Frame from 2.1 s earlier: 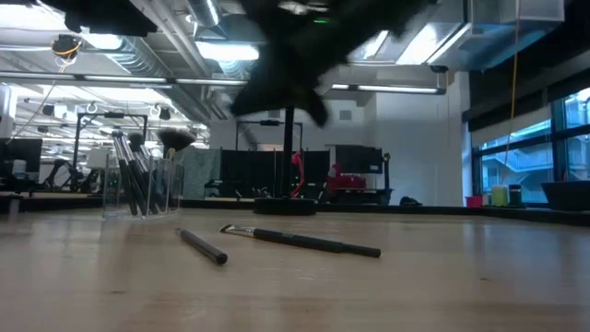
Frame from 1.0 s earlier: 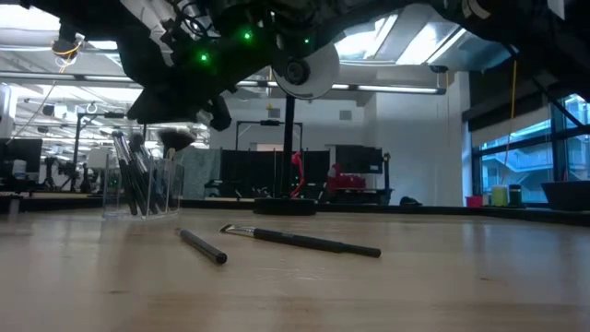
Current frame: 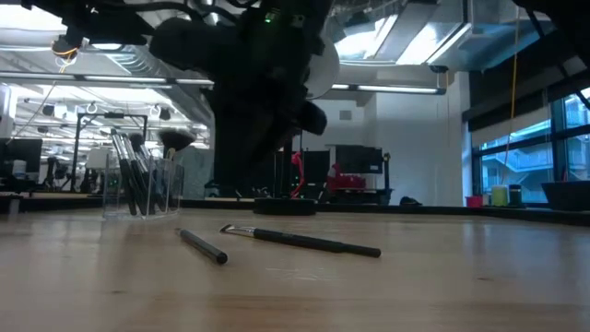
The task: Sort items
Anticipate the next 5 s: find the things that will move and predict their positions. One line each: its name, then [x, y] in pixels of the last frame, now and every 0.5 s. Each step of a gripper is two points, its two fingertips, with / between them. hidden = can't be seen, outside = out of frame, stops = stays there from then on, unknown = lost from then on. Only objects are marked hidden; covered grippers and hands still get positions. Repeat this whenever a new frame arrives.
black angled makeup brush: [282, 238] [282, 238] [278, 215] [274, 193] [243, 161] [171, 116] [145, 136] [142, 165] [137, 167] stops
black small-tipped makeup brush: [311, 242] [311, 242] [317, 241] [324, 239] [315, 244] [283, 256] [237, 267] [204, 272] [196, 273] [201, 273] [211, 273]
thin black makeup brush: [202, 246] [202, 246] [202, 246] [202, 246] [201, 246] [197, 246] [189, 248] [180, 249] [177, 249] [107, 246] [2, 241]
robot's right gripper: [220, 184]/[233, 185] [234, 221]/[246, 220] [254, 241]/[262, 240] [257, 235]/[260, 235] [196, 157]/[198, 157] [139, 60]/[140, 61] [152, 98]/[153, 99] [164, 91]/[170, 96] [184, 169]/[197, 173] [170, 222]/[184, 225] [182, 231]/[194, 232]

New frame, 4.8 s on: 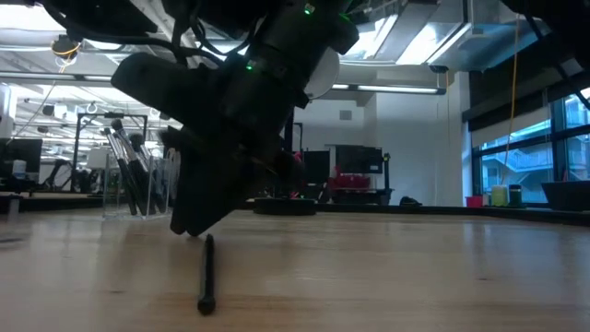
black small-tipped makeup brush: [207, 273] [216, 274] [220, 271] [224, 269] [228, 266] [231, 265] [232, 263] [232, 263] [217, 264] [136, 263] [72, 266]
robot's right gripper: [178, 231]/[191, 233] [178, 208]/[189, 209] [204, 182]/[219, 189] [212, 233]/[230, 238] [185, 224]/[202, 228] [156, 182]/[172, 187] [183, 171]/[198, 177] [194, 182]/[226, 189] [185, 238]/[225, 239] [200, 261]/[222, 260] [223, 163]/[235, 164]

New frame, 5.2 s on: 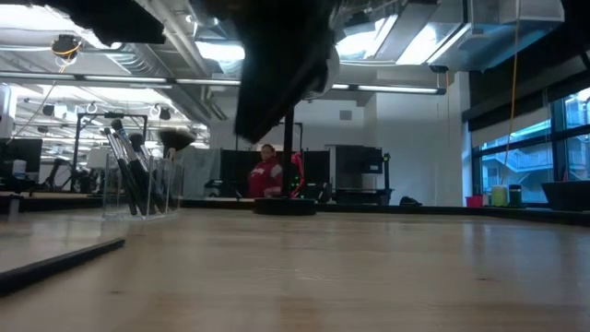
black small-tipped makeup brush: [51, 267] [51, 267] [52, 267] [52, 267] [52, 267] [63, 260] [117, 222] [172, 185] [209, 62] [164, 67] [146, 94]
robot's left gripper: [166, 41]/[164, 31] [179, 78]/[155, 70] [159, 110]/[93, 103] [158, 196]/[70, 200] [83, 219]/[20, 219] [85, 234]/[35, 239] [42, 287]/[20, 290] [165, 200]/[158, 202] [225, 40]/[224, 40] [160, 67]/[161, 67] [146, 90]/[148, 90]
robot's right gripper: [239, 137]/[247, 141] [319, 145]/[321, 144] [380, 80]/[379, 82] [422, 114]/[422, 114] [424, 114]/[424, 115] [425, 113]/[425, 115] [423, 106]/[423, 107] [413, 93]/[413, 95] [409, 94]/[409, 96] [400, 82]/[400, 84] [397, 77]/[397, 79]

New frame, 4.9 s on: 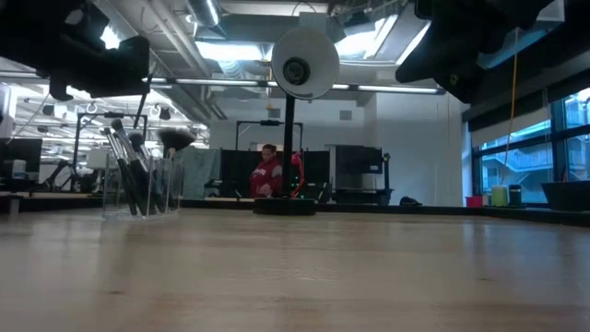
black small-tipped makeup brush: [146, 94] [152, 105] [155, 131] [153, 161] [155, 177] stops
robot's left gripper: [146, 90]/[148, 89] [149, 93]/[151, 93] [168, 109]/[170, 109] [170, 125]/[173, 125] [169, 128]/[178, 126] [208, 46]/[214, 43] outside outside outside outside outside
robot's right gripper: [397, 77]/[397, 79] [397, 77]/[397, 79] [397, 77]/[397, 79] [399, 80]/[399, 81] [402, 77]/[402, 79] [398, 78]/[398, 80] [387, 75]/[387, 76] [353, 89]/[354, 90] [340, 120]/[340, 121] [330, 105]/[330, 106] [333, 111]/[334, 111]

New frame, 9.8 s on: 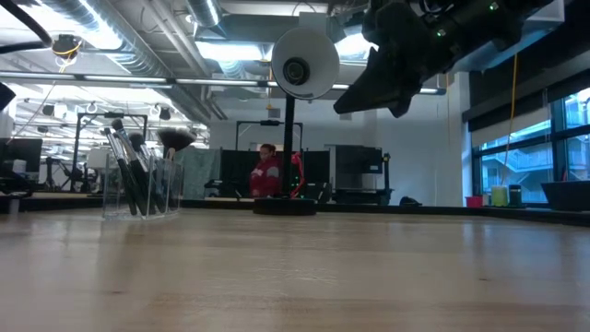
thin black makeup brush: hidden hidden hidden hidden [88, 118] [155, 83] [163, 109] [164, 130] [164, 177] stops
robot's left gripper: outside outside outside outside [104, 100]/[107, 99] [179, 55]/[181, 53] [167, 86]/[169, 85] [164, 105]/[167, 104] [158, 125]/[168, 125] [181, 103]/[194, 102] [234, 57]/[238, 52]
robot's right gripper: [334, 110]/[334, 110] [336, 113]/[336, 113] [336, 112]/[336, 113] [336, 112]/[336, 113] [337, 113]/[337, 114] [342, 120]/[342, 121] [344, 122]/[344, 123] [343, 122]/[344, 123] [344, 123]/[345, 124] [343, 123]/[343, 124] outside

